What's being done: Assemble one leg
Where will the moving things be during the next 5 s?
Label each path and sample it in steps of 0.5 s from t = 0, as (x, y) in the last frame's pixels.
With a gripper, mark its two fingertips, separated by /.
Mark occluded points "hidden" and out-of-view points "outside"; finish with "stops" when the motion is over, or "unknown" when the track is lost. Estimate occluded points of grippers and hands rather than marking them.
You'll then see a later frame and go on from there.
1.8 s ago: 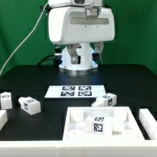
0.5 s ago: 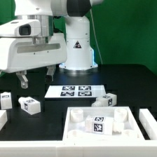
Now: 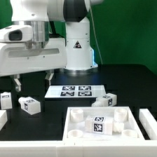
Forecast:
white tagged table leg: (30, 105) (30, 105) (30, 105) (30, 105) (30, 105) (30, 105) (30, 105) (30, 105) (30, 105) (29, 106) (41, 95)
gripper: (21, 91)/(43, 86) (19, 95)/(41, 91) (27, 95)/(50, 91) (32, 96)/(55, 91) (28, 96)/(51, 92) (29, 97)/(51, 91) (18, 103)/(41, 98) (15, 106)/(38, 101) (17, 110)/(39, 104) (24, 109)/(34, 106) (41, 95)/(50, 93)

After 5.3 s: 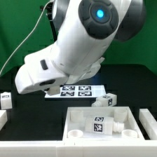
white tagged table leg: (51, 87) (55, 88) (61, 86) (64, 86) (68, 88) (88, 91) (119, 94) (123, 100) (131, 109) (132, 116) (131, 117)
gripper: (47, 88)/(56, 86) (47, 92)/(57, 90) (59, 82)/(70, 80) (56, 82)/(68, 81) (67, 81)/(80, 80) (72, 82)/(85, 81) (111, 86)/(124, 84) (111, 90)/(124, 88) (125, 102)/(138, 99) (126, 108)/(139, 106) (126, 110)/(138, 108)

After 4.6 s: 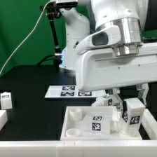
gripper: (126, 110)/(138, 107) (126, 110)/(138, 108) (117, 111)/(145, 107) (116, 98)/(146, 93) (117, 98)/(146, 91) (115, 88)/(144, 81) (115, 92)/(146, 89) (114, 100)/(145, 96) (116, 114)/(148, 110) (121, 117)/(144, 114) (124, 114)/(138, 112)

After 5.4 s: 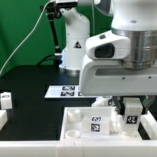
white tagged table leg: (131, 117) (131, 117) (139, 116) (144, 116) (142, 116) (142, 116) (140, 116) (141, 116) (141, 116) (141, 116) (144, 116)
white square tabletop: (98, 125) (102, 125) (111, 125) (113, 125) stops
white tagged table leg: (100, 125) (104, 125) (113, 125) (115, 125) stops
gripper: (124, 114)/(139, 113) (125, 113)/(139, 115) (135, 112)/(146, 115) (145, 110)/(152, 115) (144, 108)/(156, 116) (138, 108)/outside (128, 112)/outside (125, 108)/outside (133, 107)/(148, 106) (133, 107)/(148, 106) (135, 104)/(147, 106)

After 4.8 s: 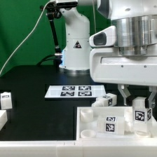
white tagged table leg: (142, 116) (146, 117) (143, 117) (143, 117) (143, 117) (143, 117) (142, 117) (142, 117) (143, 117) stops
gripper: (133, 106)/(147, 107) (139, 103)/(148, 106) (136, 102)/(148, 108) (130, 102)/(155, 109) (126, 107)/outside (128, 109)/outside (134, 109)/(149, 107) (135, 108)/(149, 108) (137, 107)/(150, 110) (143, 106)/(151, 110) (139, 104)/(156, 112)

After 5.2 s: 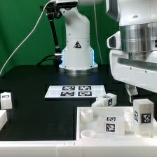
gripper: (137, 104)/outside (132, 106)/outside (129, 109)/outside (137, 109)/(151, 108) (136, 108)/(151, 108) (139, 107)/(151, 110) (141, 107)/(150, 111) (132, 104)/outside (129, 106)/outside (131, 109)/outside (137, 110)/(152, 109)

